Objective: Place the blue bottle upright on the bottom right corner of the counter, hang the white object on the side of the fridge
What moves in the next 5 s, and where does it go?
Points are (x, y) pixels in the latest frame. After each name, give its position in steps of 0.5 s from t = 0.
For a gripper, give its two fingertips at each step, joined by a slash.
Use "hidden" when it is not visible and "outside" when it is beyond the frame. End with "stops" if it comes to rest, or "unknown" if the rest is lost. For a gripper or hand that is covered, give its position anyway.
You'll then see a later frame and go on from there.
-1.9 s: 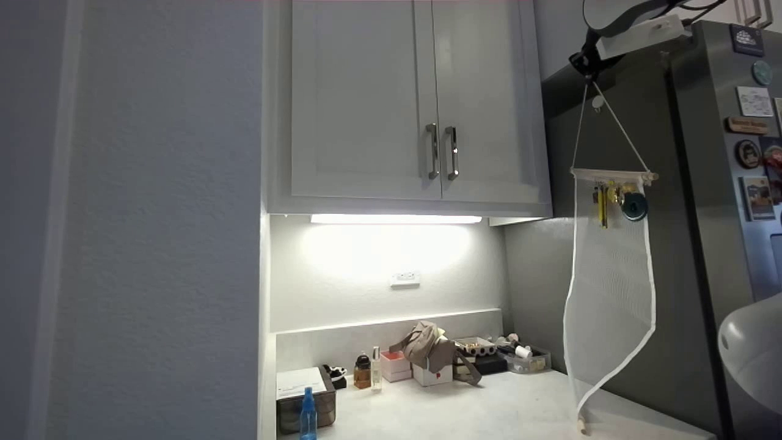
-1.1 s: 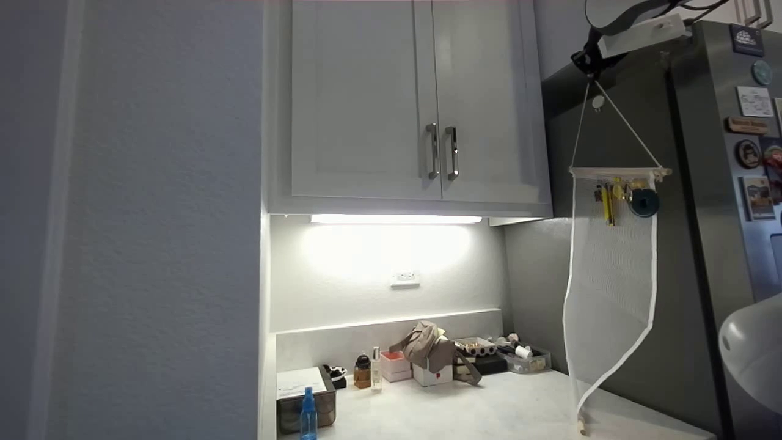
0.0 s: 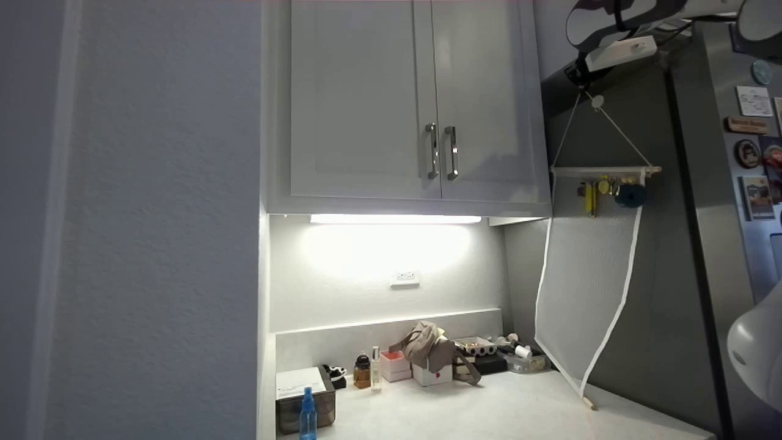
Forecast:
white mesh hanging organizer: (589, 269) (594, 269) (595, 269) (597, 270) (605, 278) (605, 281) (605, 282) (604, 285) (603, 289) stops
gripper: (585, 92)/(584, 92) (592, 95)/(592, 95) (591, 95)/(591, 95) (584, 98)/(584, 98) (580, 107)/(580, 107) (580, 110)/(579, 110) (580, 111)/(580, 112) (582, 114)/(582, 114) (587, 117)/(587, 117) (589, 117)/(586, 118) (589, 117)/(571, 126)

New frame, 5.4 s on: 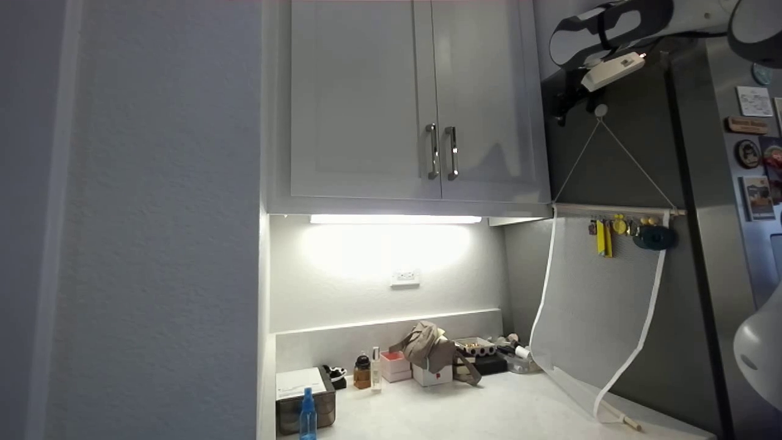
gripper: (590, 111)/(564, 124) (590, 98)/(563, 111) (580, 104)/(553, 116) (589, 114)/(562, 125) (601, 112)/(572, 123) (623, 111)/(592, 121) (630, 124)/(598, 133) (624, 134)/(592, 143) stops

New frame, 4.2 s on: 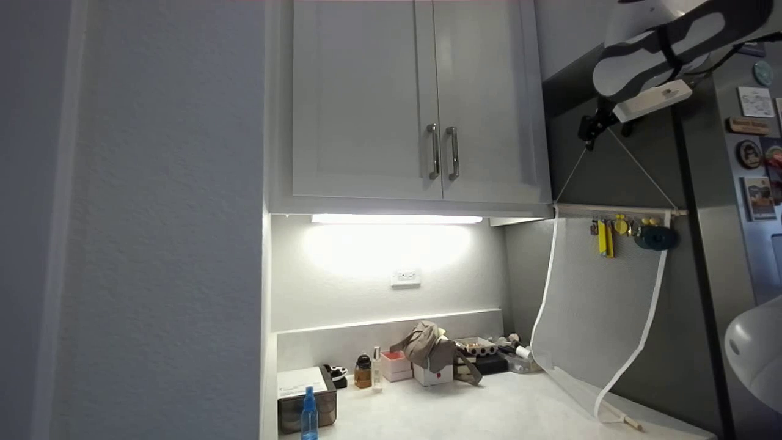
gripper: (624, 135)/(591, 148) (625, 134)/(591, 150) (629, 129)/(594, 146) (632, 127)/(598, 144) (628, 125)/(613, 133) (625, 125)/(621, 127) (625, 126)/(604, 138) (632, 125)/(598, 144) (633, 125)/(600, 145) (635, 124)/(601, 145) (634, 124)/(609, 140)

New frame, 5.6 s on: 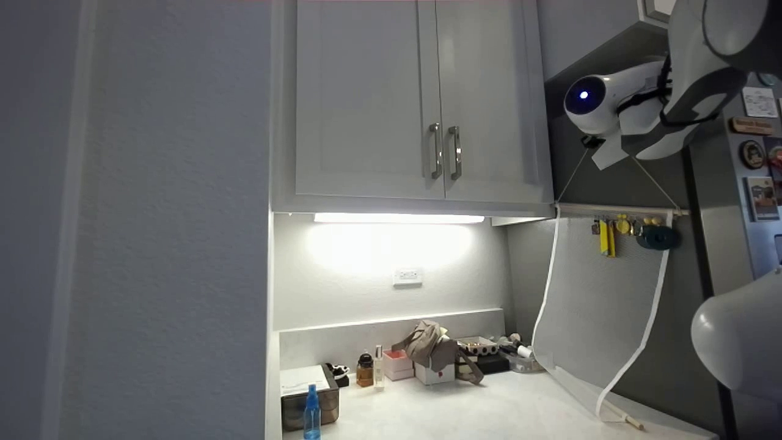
gripper: (615, 136)/(613, 138) (615, 135)/(613, 137) (615, 125)/(613, 126) (615, 120)/(612, 121) (615, 118)/(612, 119) (617, 117)/(603, 122) (618, 117)/(584, 129) (619, 116)/(583, 129) (620, 113)/(584, 126) (629, 99)/(592, 113) (630, 91)/(594, 107)

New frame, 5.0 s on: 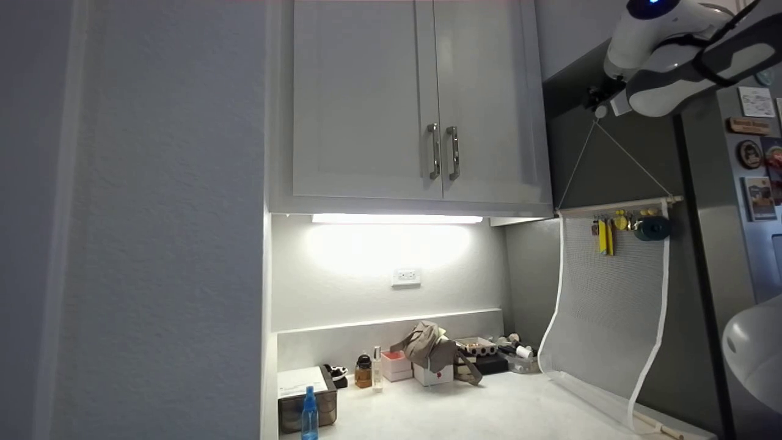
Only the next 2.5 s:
gripper: (630, 91)/(594, 107) (615, 92)/(584, 107) (601, 91)/(572, 105) (586, 94)/(561, 105) (589, 87)/(564, 94) (599, 80)/(574, 86)

